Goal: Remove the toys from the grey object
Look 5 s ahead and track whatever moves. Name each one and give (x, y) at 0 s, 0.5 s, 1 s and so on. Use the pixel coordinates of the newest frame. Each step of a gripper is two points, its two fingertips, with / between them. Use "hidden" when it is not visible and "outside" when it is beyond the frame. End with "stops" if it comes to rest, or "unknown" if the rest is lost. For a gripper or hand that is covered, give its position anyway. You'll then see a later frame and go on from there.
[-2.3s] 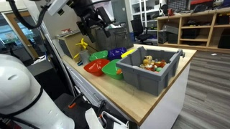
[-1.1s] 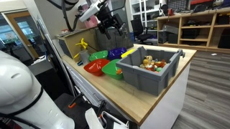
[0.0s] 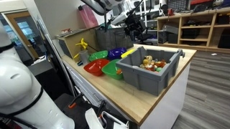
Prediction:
gripper: (144, 38)/(133, 40) (156, 41)/(146, 43) (161, 50)/(151, 52) (156, 57)/(148, 56) (157, 57)/(150, 55) (153, 59)/(147, 56) (152, 55)/(146, 52) (152, 56)/(146, 52) (154, 58)/(147, 54) (157, 64)/(150, 60) (154, 66)/(148, 63)

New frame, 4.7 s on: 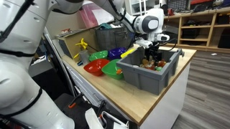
gripper: (156, 66)/(148, 62) (152, 64)/(148, 62) (147, 58)/(147, 58) (149, 62)/(145, 61) (151, 62)/(143, 59) (154, 58)/(145, 55) (154, 57)/(145, 54) (155, 58)/(146, 56) (160, 64)/(150, 61) (158, 71)/(150, 67) (154, 72)/(147, 68)

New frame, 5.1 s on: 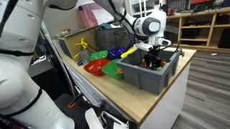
reddish-brown plush toy: (151, 68) (151, 69) (151, 67) (152, 62) (149, 54) (144, 48) (139, 42) (133, 43) (128, 47) (125, 44) (123, 43)
gripper: (153, 72)/(148, 69) (151, 71)/(150, 70) (151, 68)/(151, 68) (152, 61)/(152, 61) (150, 54)/(149, 53) (145, 44)/(144, 44) (139, 41)/(139, 41) (132, 43)/(132, 42) (127, 47)/(127, 47) (124, 45)/(124, 44) (122, 42)/(122, 41)

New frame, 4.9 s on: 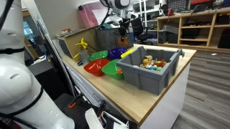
reddish-brown plush toy: (123, 42) (122, 44) (117, 48) (117, 49) (117, 53) hidden hidden hidden hidden hidden hidden
gripper: (122, 41)/(122, 41) (122, 43)/(122, 43) (117, 47)/(116, 47) (116, 50)/(116, 50) (117, 50)/(115, 48) (118, 44)/(112, 41) (116, 37)/(109, 34) (112, 33)/(104, 31) (107, 35)/(99, 34) (105, 39)/(97, 38) (104, 41)/(96, 40)

